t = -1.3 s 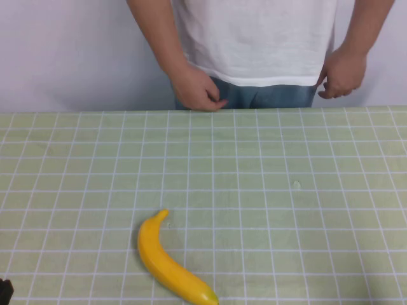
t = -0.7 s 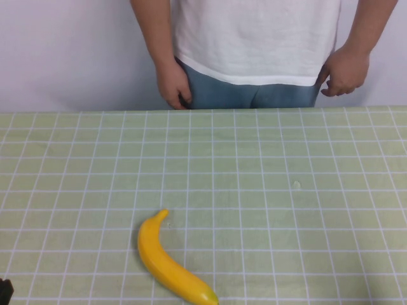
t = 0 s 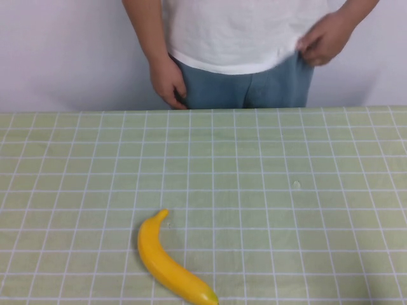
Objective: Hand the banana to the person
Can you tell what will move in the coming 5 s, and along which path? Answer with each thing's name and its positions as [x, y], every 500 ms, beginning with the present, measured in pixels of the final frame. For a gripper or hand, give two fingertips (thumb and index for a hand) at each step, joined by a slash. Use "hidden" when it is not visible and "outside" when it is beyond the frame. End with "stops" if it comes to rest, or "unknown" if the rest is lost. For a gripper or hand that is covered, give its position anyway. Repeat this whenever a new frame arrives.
yellow banana: [170, 264] [170, 264] [170, 264] [170, 264] [170, 264] [170, 264] [170, 264] [170, 264] [162, 270] [178, 273] hidden
human hand on the left: [184, 97]/[186, 109] [189, 100]/[188, 109] [195, 102]/[189, 109] [194, 102]/[190, 109] [193, 101]/[191, 109] [192, 101]/[192, 109] [192, 101]/[193, 109] [190, 97]/[213, 128] [191, 135]/[221, 187] [161, 128]/[218, 187] [172, 117]/[218, 187]
human hand on the right: [298, 48]/[303, 56] [315, 62]/[321, 67] [333, 75]/[338, 78] [329, 75]/[331, 80] [326, 74]/[324, 82] [322, 74]/[317, 84] [317, 78]/[319, 84] [318, 78]/[319, 83] [321, 76]/[322, 81] stops
robot's left gripper: [8, 251]/[8, 251] outside [7, 144]/[7, 144] [97, 206]/[97, 206] [156, 273]/[156, 273] [189, 270]/[194, 287] [215, 268]/outside [234, 268]/[226, 304] [226, 287]/outside [240, 280]/[239, 304] [295, 192]/[302, 221]

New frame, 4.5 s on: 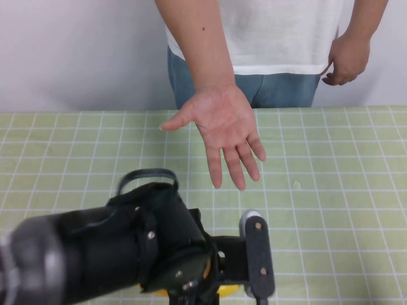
yellow banana: [178, 273] hidden hidden [229, 127] [227, 124] [224, 117] [223, 117] [223, 117] [222, 118] stops
human hand on the left: [161, 128]/[218, 187] [172, 117]/[218, 187] [181, 111]/[222, 186] [195, 120]/[222, 170] [208, 133]/[214, 143] [204, 132]/[210, 136] [205, 133]/[210, 134] [204, 134]/[210, 132] [202, 133]/[209, 133] [201, 133]/[208, 133] [198, 133]/[205, 132]
robot's left gripper: [240, 280]/[239, 304] [295, 192]/[302, 221] [359, 109]/[379, 127] [292, 102]/[309, 116] [291, 93]/[327, 126] [264, 30]/[272, 37] [121, 194]/[121, 195] [78, 257]/[79, 258] [62, 214]/[62, 215] [14, 152]/[15, 153] outside

